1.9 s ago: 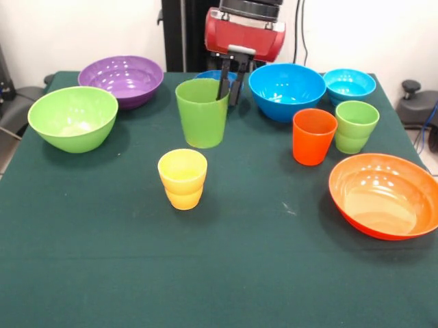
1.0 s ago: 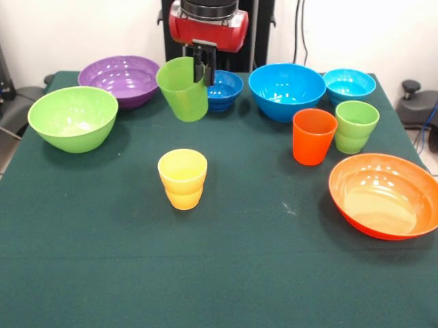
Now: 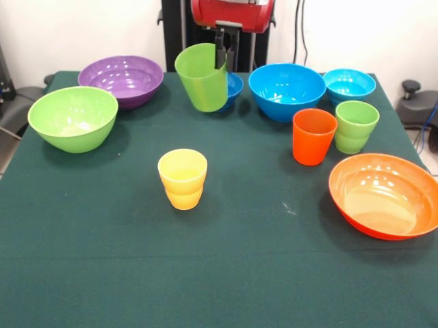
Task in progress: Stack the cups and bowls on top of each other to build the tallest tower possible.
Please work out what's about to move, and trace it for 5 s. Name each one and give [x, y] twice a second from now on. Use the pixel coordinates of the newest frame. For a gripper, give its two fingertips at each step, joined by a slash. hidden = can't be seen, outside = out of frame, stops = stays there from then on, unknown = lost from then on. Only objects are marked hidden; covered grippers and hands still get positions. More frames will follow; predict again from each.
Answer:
green smooth cup: [203, 77] [212, 81] [223, 96] [237, 118] [231, 115] [230, 117] [226, 120] [223, 122] [222, 122] [220, 133] [217, 137]
gripper: [228, 72]/[228, 72] [238, 74]/[238, 74] [247, 89]/[247, 89] [262, 112]/[262, 112] [257, 112]/[257, 112] [254, 109]/[254, 109] [250, 116]/[250, 116] [246, 118]/[246, 118] [246, 118]/[246, 118] [244, 120]/[233, 118] [248, 121]/[225, 117]

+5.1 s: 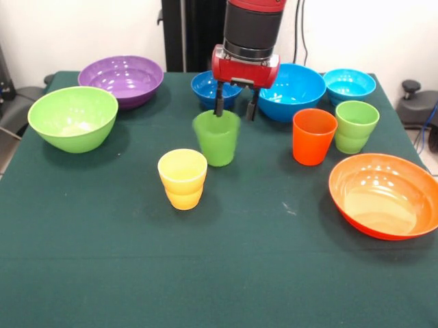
gripper: [248, 121]/[225, 117] [249, 116]/[225, 111] [251, 98]/[226, 94] [253, 91]/[229, 87] [251, 89]/[228, 85] [242, 89]/[219, 85] [241, 92]/[218, 88] [260, 94]/[237, 92] [271, 89]/[249, 87] [286, 85]/[264, 83] [310, 80]/[288, 77]

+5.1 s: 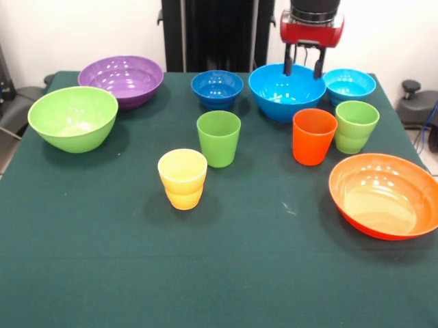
large blue bowl: [287, 92] [287, 92] [287, 92] [287, 92] [287, 92] [287, 92] [292, 93] [298, 93] stops
gripper: [314, 79]/[292, 76] [322, 80]/[301, 76] [318, 90]/[297, 87] [312, 92]/[292, 88] [309, 94]/[290, 89] [312, 96]/[292, 92] [318, 97]/[299, 92] [325, 97]/[306, 92] [328, 95]/[308, 90] [334, 85]/[314, 81] [336, 83]/[314, 79]

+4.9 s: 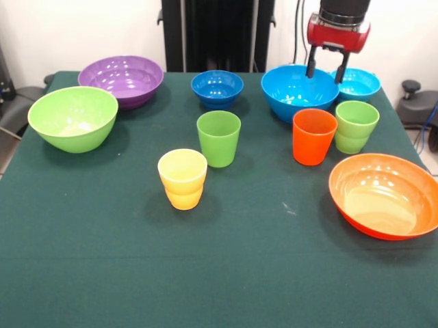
gripper: [336, 83]/[315, 78] [334, 85]/[313, 80] [329, 88]/[309, 83] [327, 91]/[308, 86] [331, 91]/[311, 86] [334, 92]/[314, 86] [337, 92]/[317, 87] [338, 93]/[318, 87] [341, 92]/[321, 87] [343, 92]/[323, 87] [349, 90]/[329, 85]

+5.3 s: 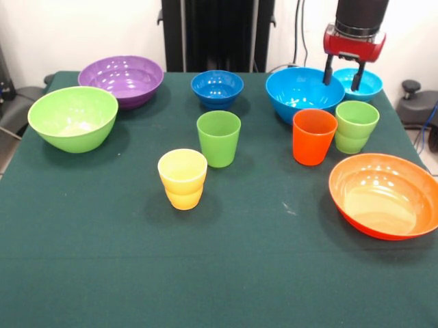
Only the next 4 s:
large blue bowl: [305, 96] [305, 96] [300, 95] [295, 94] [285, 91] [278, 73] [263, 59] [244, 77] [240, 88]
gripper: [353, 90]/[332, 85] [348, 94]/[328, 89] [339, 103]/[320, 97] [325, 106]/[315, 103] [318, 103]/[316, 103] [312, 80]/[312, 80] [301, 58]/[301, 58] [284, 84]/[284, 84] [281, 100]/[281, 100]

